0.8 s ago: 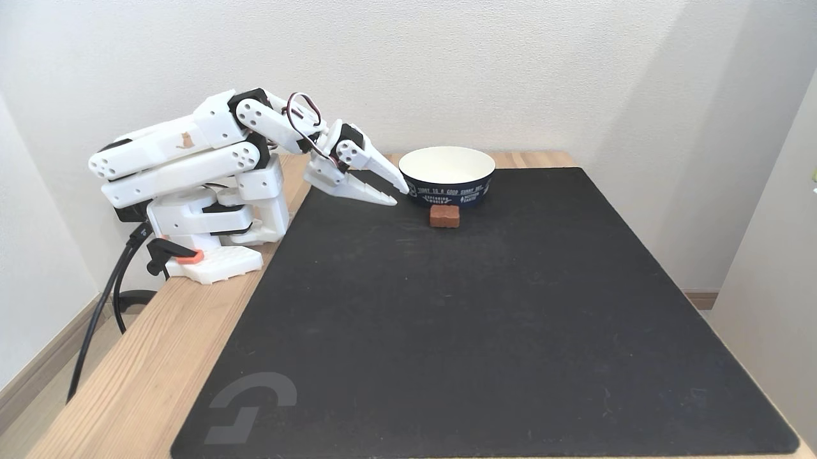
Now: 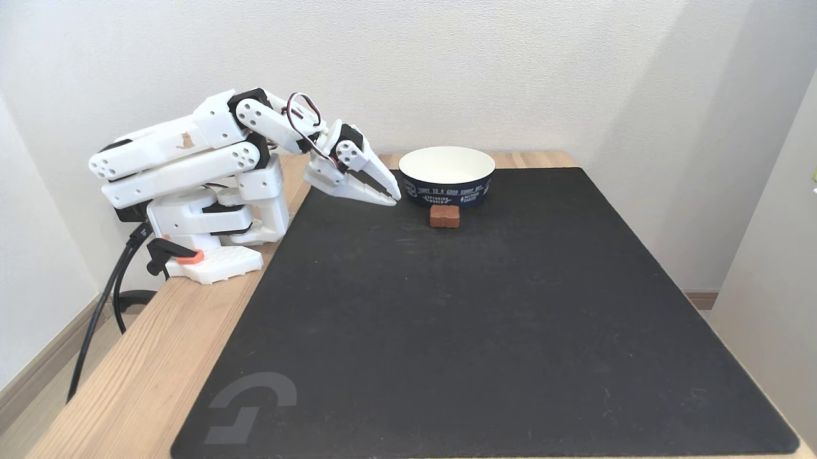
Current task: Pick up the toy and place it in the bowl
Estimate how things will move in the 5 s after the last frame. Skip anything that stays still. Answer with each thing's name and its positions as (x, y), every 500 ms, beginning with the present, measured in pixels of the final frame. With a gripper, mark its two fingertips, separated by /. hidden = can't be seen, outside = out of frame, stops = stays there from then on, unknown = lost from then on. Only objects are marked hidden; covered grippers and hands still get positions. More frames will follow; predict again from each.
brown toy block: (444, 217) (444, 217) (444, 217) (444, 217) (444, 217) (444, 217) (444, 217) (444, 217) (447, 219) (460, 180) (464, 159)
white robot gripper: (396, 204)/(400, 198) (393, 206)/(410, 184) (390, 208)/(421, 171) (391, 210)/(433, 165) (403, 214)/(453, 189) (415, 219)/(473, 212) (419, 221)/(479, 221) (421, 222)/(477, 221) (429, 223)/(472, 225) (445, 186)/(478, 180) (449, 165)/(485, 145)

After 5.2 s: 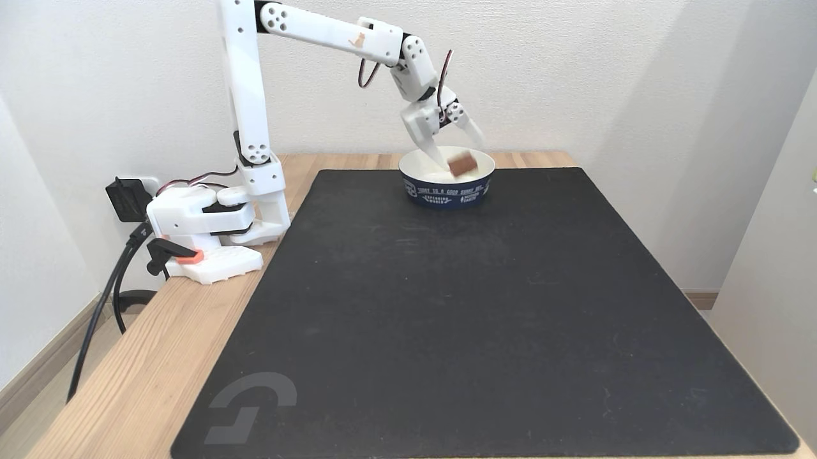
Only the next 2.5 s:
brown toy block: (462, 163) (461, 176) (460, 186) stops
white robot gripper: (447, 168)/(485, 143) (434, 179)/(466, 147) (419, 191)/(442, 161) (398, 207)/(403, 202) (386, 209)/(391, 203) (388, 212)/(392, 205)

